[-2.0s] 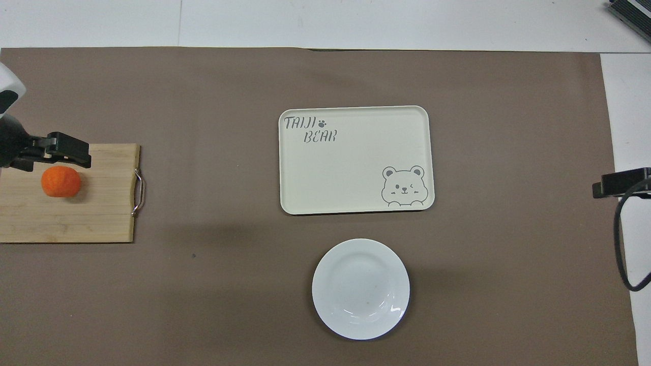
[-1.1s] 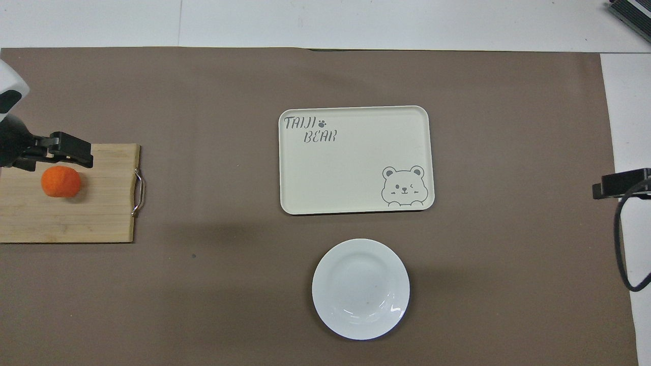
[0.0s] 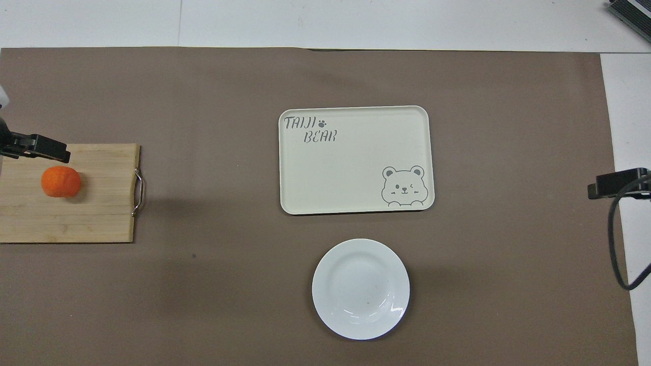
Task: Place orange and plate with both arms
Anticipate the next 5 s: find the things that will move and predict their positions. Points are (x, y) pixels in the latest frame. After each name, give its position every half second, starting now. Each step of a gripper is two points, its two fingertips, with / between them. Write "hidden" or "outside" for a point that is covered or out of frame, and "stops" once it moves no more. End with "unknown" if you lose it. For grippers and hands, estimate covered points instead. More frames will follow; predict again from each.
orange: (61, 182) (61, 182) (61, 182) (61, 182) (59, 183) (57, 182) (47, 169) (56, 159) (74, 167) (99, 176) (185, 195)
robot's left gripper: (62, 155)/(14, 151) (53, 157)/(9, 153) (63, 167)/(22, 164) (70, 174)/(31, 173) (78, 180)/(45, 178) (76, 181)/(49, 179) (70, 166)/(39, 165) (86, 156)/(49, 157) (111, 168)/(71, 169) (160, 185)/(122, 176) (226, 205)/(190, 187)

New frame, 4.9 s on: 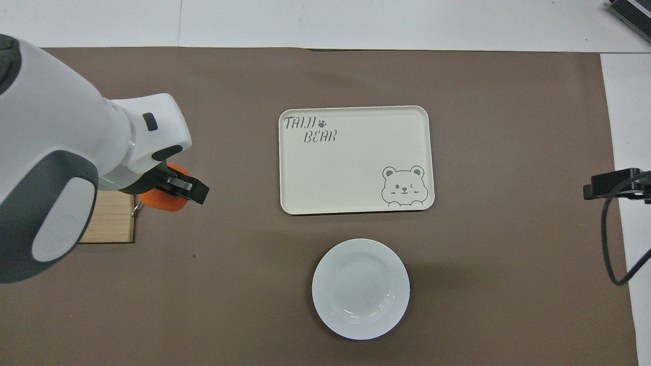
orange: (165, 188) (226, 210) hidden hidden hidden (368, 270) (368, 266) (375, 272) (380, 278) stops
robot's left gripper: (210, 199)/(173, 183) (280, 229)/(249, 207) (329, 259)/(305, 235) (347, 269)/(327, 246) (364, 280)/(345, 257) (370, 285)/(347, 254) (343, 258)/(313, 229) (291, 204)/(253, 182) (246, 169)/(202, 153) (194, 147)/(148, 138) (142, 142)/(94, 140)
robot's right gripper: (646, 197)/(589, 193) (645, 197)/(588, 193) (645, 197)/(588, 193) (643, 199)/(587, 195) (641, 198)/(585, 195) (645, 185)/(589, 186) (647, 186)/(591, 185) (649, 186)/(593, 185) outside/(599, 185) stops

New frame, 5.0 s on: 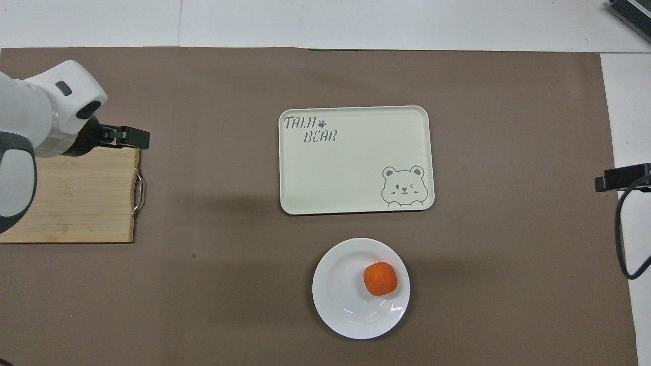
orange: (380, 279) (380, 279) (380, 279) (380, 279) (380, 279) (380, 279) (380, 279) (380, 279) (379, 278) (380, 271) (386, 246)
white round plate: (361, 289) (361, 289) (361, 289) (361, 289) (361, 289) (361, 289) (361, 289) (361, 289) (360, 288) (361, 281) (366, 256)
robot's left gripper: (142, 142)/(94, 140) (116, 139)/(68, 140) (146, 142)/(98, 140) (118, 138)/(69, 141) (88, 141)/(34, 141) (81, 148)/(27, 147) (62, 153)/(4, 151) (59, 166)/(1, 164) stops
robot's right gripper: outside/(601, 185) (607, 191)/(560, 188) (542, 219)/(509, 212) (499, 261)/(473, 256) (479, 274)/(456, 269) (440, 280)/(423, 276) (422, 290)/(409, 288) (410, 291)/(398, 290) (402, 291)/(401, 290) (405, 281)/(405, 281) (414, 247)/(413, 247)

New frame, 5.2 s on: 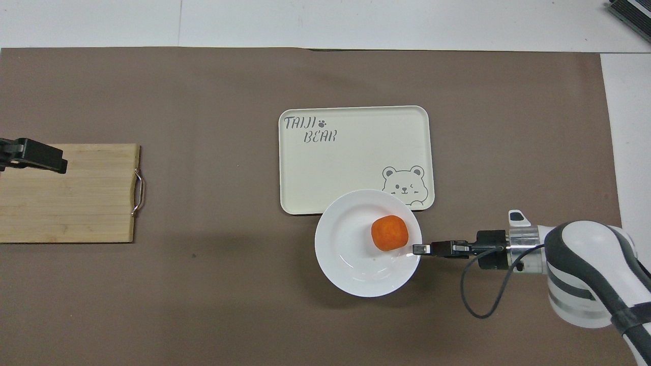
orange: (390, 233) (390, 162) (370, 142) (348, 143) (330, 144) (338, 147) stops
white round plate: (368, 243) (369, 171) (352, 150) (345, 152) (348, 155) (353, 157) stops
robot's right gripper: (417, 231)/(416, 230) (418, 177)/(417, 177) (390, 154)/(390, 153) (385, 163)/(384, 163) (389, 166)/(389, 166) (407, 170)/(394, 161) (450, 163)/(424, 155) (502, 165)/(465, 162) (571, 164)/(524, 163) (635, 162)/(577, 160) outside/(601, 191)

